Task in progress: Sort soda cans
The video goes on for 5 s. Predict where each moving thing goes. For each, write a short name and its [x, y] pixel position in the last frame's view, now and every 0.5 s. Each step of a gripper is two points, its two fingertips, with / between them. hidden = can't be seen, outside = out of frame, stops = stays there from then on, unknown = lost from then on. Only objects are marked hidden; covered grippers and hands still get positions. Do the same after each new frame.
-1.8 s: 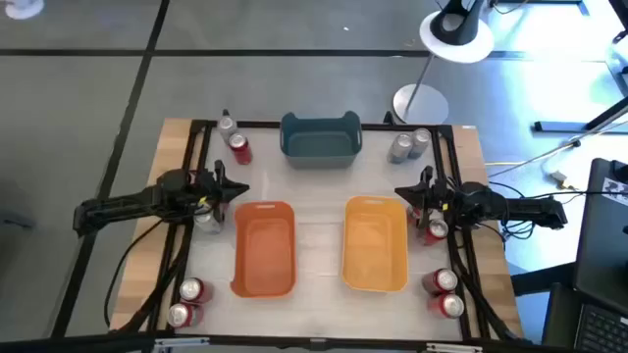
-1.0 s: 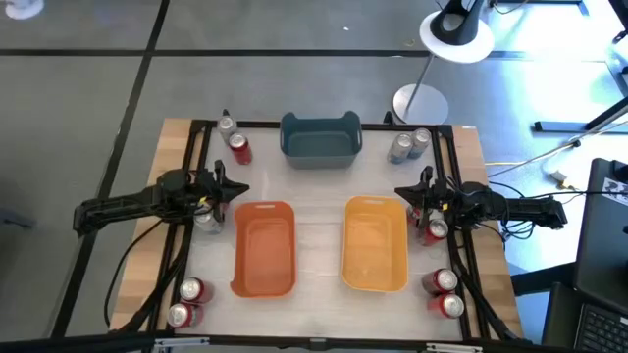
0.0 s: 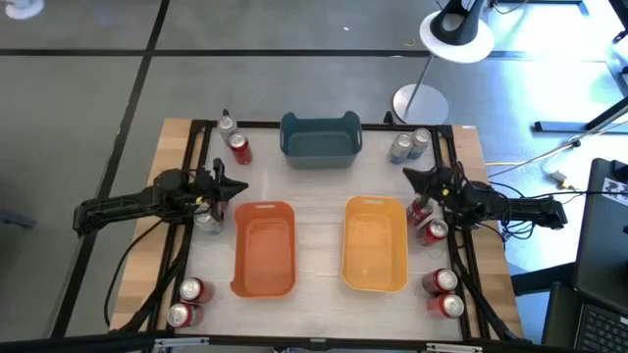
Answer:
silver soda can: [399, 148] [399, 148] [399, 148] [399, 148] [399, 148] [399, 148] [399, 148] [399, 148] [399, 148] [398, 118] [359, 113]
robot's left gripper: [248, 185]/[248, 186] [246, 173]/[246, 173] [244, 166]/[244, 166] stops
robot's right gripper: [405, 166]/[405, 166] [431, 142]/[431, 141] [422, 133]/[422, 133] [413, 109]/[413, 109] [408, 116]/[417, 107] [409, 124]/[424, 106] [399, 145]/[409, 128] [398, 152]/[408, 135] [400, 150]/[408, 138] [398, 119]/[408, 106] [354, 109]/[362, 94]

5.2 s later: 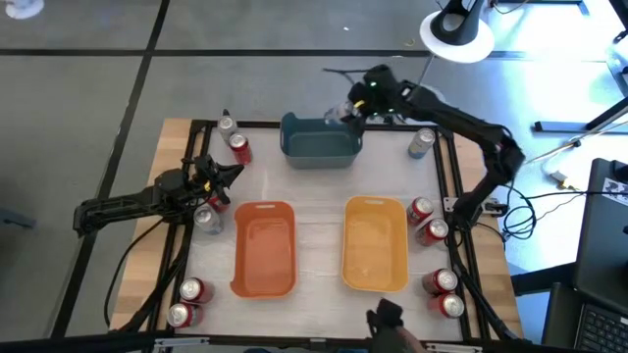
silver soda can: [339, 114] [343, 129] [344, 134] stops
robot's right gripper: [344, 118]/[351, 103] [344, 132]/[352, 120] [344, 136]/[352, 122] [342, 136]/[352, 121] [366, 116]/[380, 98] [406, 125]/[424, 112] [413, 129]/[431, 120] [413, 138]/[430, 127] [412, 145]/[428, 133] [414, 147]/[426, 138] [414, 141]/[426, 132]

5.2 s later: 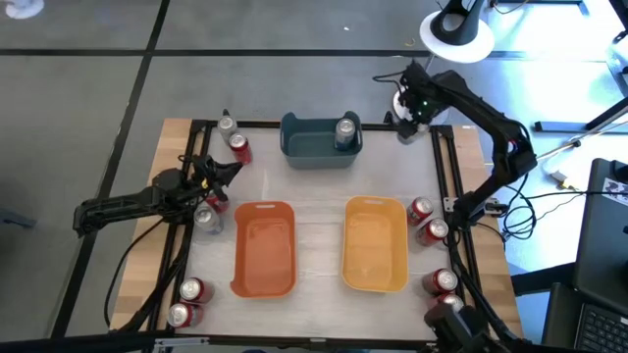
silver soda can: [412, 129] [376, 132] [339, 134] [345, 141] [347, 146] stops
robot's left gripper: [243, 165]/[243, 165] [242, 164]/[242, 164] [242, 164]/[243, 164] [242, 164]/[243, 164] [242, 164]/[243, 164] [242, 164]/[243, 164] [242, 164]/[243, 164] [232, 151]/[233, 152] [225, 111]/[226, 112] [230, 83]/[236, 86] [228, 95]/[241, 103]
robot's right gripper: [406, 130]/[418, 120] [359, 130]/[368, 117] [339, 136]/[346, 122] [346, 145]/[353, 130] [346, 152]/[353, 137] [346, 158]/[353, 142] [343, 155]/[351, 137] [340, 128]/[350, 109] stops

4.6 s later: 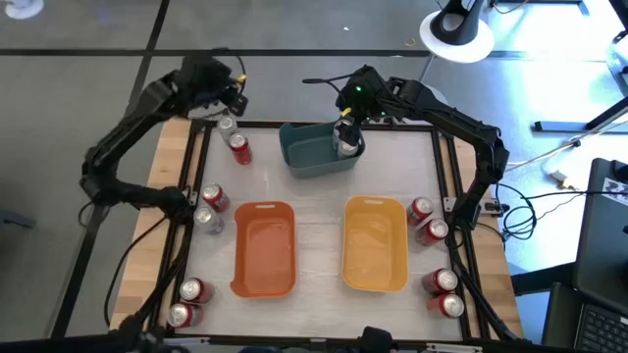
robot's left gripper: [229, 84]/[237, 89] [225, 94]/[239, 102] [222, 99]/[236, 106] [219, 115]/[233, 121] [220, 119]/[234, 126] [219, 121]/[233, 128] [220, 114]/[234, 121] [219, 113]/[234, 120] [218, 109]/[238, 119] [217, 120]/[237, 129] [221, 125]/[238, 134]
robot's right gripper: [337, 127]/[346, 106] [340, 128]/[348, 107] [343, 138]/[350, 118] [341, 144]/[348, 125] [338, 147]/[344, 127] stops

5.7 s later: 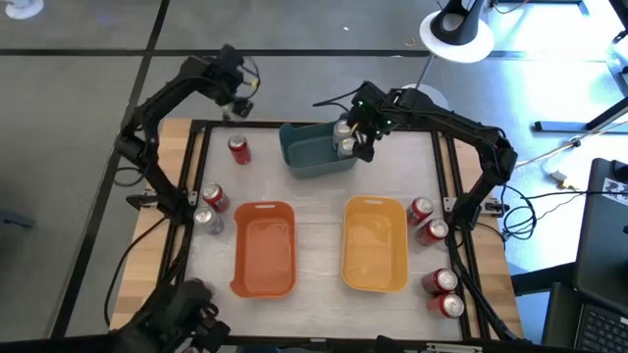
silver soda can: [235, 108] [276, 106] [297, 123] [295, 133] [293, 143] [294, 143] [295, 143] [299, 142] stops
robot's left gripper: [228, 99]/[242, 108] [265, 99]/[277, 112] [288, 109]/[298, 123] [290, 123]/[300, 137] [290, 133]/[300, 147] [291, 132]/[300, 147] [292, 131]/[301, 147] [297, 128]/[308, 143] [295, 126]/[305, 141] stops
robot's right gripper: [353, 151]/[360, 132] [358, 143]/[365, 126] [357, 142]/[364, 125] [354, 139]/[362, 121] [354, 138]/[362, 121] [352, 137]/[360, 119] [355, 146]/[362, 129] [349, 141]/[357, 123] stops

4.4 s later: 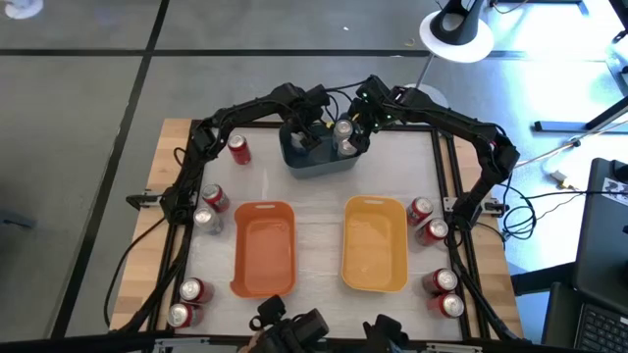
silver soda can: [299, 140] [296, 138] [299, 137] [298, 138] [292, 139] [295, 139] [297, 139] [299, 138] [312, 138] [319, 138] [322, 138]
robot's left gripper: [296, 125]/[306, 140] [295, 122]/[304, 138] [304, 116]/[313, 132] [302, 118]/[310, 137] [298, 115]/[306, 135] [294, 116]/[301, 137] [280, 111]/[289, 130] [283, 115]/[291, 135] [296, 107]/[306, 126] [310, 108]/[319, 127] [288, 106]/[299, 128]

